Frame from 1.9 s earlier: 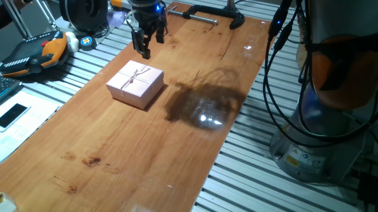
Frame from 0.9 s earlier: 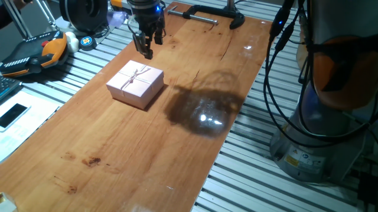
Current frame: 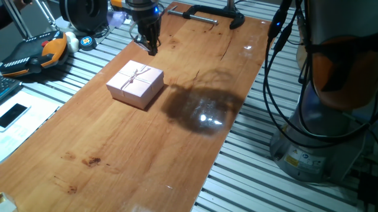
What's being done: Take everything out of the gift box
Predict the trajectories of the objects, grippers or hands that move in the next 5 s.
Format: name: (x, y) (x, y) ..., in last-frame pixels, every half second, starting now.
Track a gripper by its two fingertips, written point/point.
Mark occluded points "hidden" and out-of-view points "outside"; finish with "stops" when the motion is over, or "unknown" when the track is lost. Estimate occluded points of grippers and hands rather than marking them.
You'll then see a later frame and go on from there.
robot gripper: (152, 55)/(155, 49) (148, 59)/(151, 55) (144, 64)/(147, 60) (141, 68)/(144, 65) (140, 70)/(142, 67) (139, 70)/(142, 68) (139, 70)/(143, 69) (139, 72)/(143, 70) (138, 73)/(142, 72) (137, 73)/(141, 72) (135, 72)/(139, 72)

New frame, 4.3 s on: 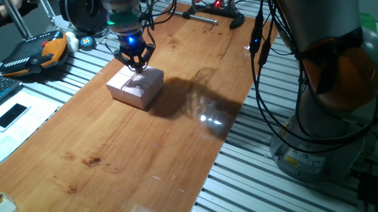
pink gift box lid with bow: (135, 79) (135, 79) (135, 79) (135, 79) (135, 79) (135, 79) (135, 79) (135, 79) (135, 78) (136, 76) (141, 73)
robot gripper: (138, 73)/(142, 72) (136, 73)/(140, 72) (133, 73)/(139, 73) (129, 73)/(137, 75) (129, 74)/(137, 77) (129, 75)/(137, 78) (129, 75)/(137, 79) (131, 77)/(136, 79) (132, 75)/(135, 77) (133, 72)/(137, 73) (137, 67)/(141, 67)

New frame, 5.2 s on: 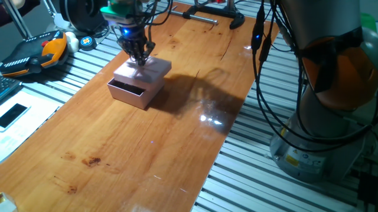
pink gift box lid with bow: (142, 71) (146, 69) (148, 69) (147, 69) (153, 61) (159, 56) (164, 55) (167, 56) (166, 59) (164, 63) (164, 64)
robot gripper: (139, 65)/(142, 65) (145, 62)/(149, 63) (146, 62)/(149, 62) (146, 62)/(149, 62) (152, 54)/(155, 55) (158, 49)/(161, 49) (163, 48)/(166, 48) (165, 49)/(168, 50) (164, 53)/(167, 53) (162, 57)/(165, 57) (160, 58)/(165, 59)

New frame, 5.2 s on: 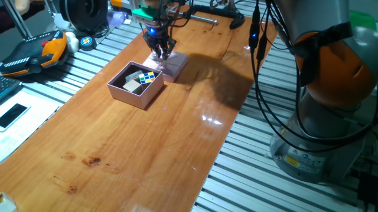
robot gripper: (159, 58)/(165, 59) (153, 51)/(164, 55) (145, 52)/(156, 56) (140, 63)/(150, 67) (135, 69)/(146, 73) (134, 70)/(145, 75) (134, 70)/(145, 75) (133, 70)/(147, 75) (129, 77)/(143, 82) (127, 79)/(141, 85) (126, 82)/(140, 88)

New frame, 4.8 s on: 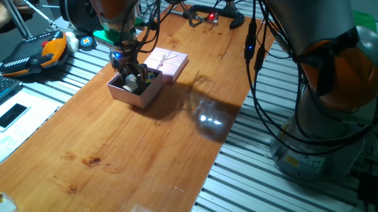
wooden block: (132, 88) (132, 88) (132, 88) (132, 88) (132, 88) (132, 88) (132, 88) (132, 86) (132, 84) (133, 80) (135, 76)
robot gripper: (126, 81)/(140, 88) (125, 82)/(140, 89) (125, 83)/(139, 90) (125, 84)/(139, 91) (125, 85)/(139, 92) (126, 86)/(138, 91) (126, 85)/(138, 90) (126, 83)/(138, 89) (126, 80)/(139, 86) (127, 76)/(140, 82) (129, 71)/(141, 76)

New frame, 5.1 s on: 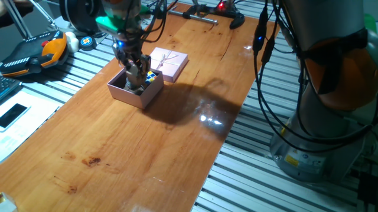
wooden block: (136, 75) (139, 69) (140, 69) (137, 71) (128, 78) (121, 90) (118, 101) (116, 112) (114, 119) stops
robot gripper: (129, 70)/(142, 75) (132, 63)/(145, 68) (133, 62)/(145, 68) (129, 64)/(142, 69) (120, 71)/(133, 77) (112, 84)/(126, 90) (111, 96)/(124, 102) (109, 108)/(121, 114) (108, 116)/(120, 122) stops

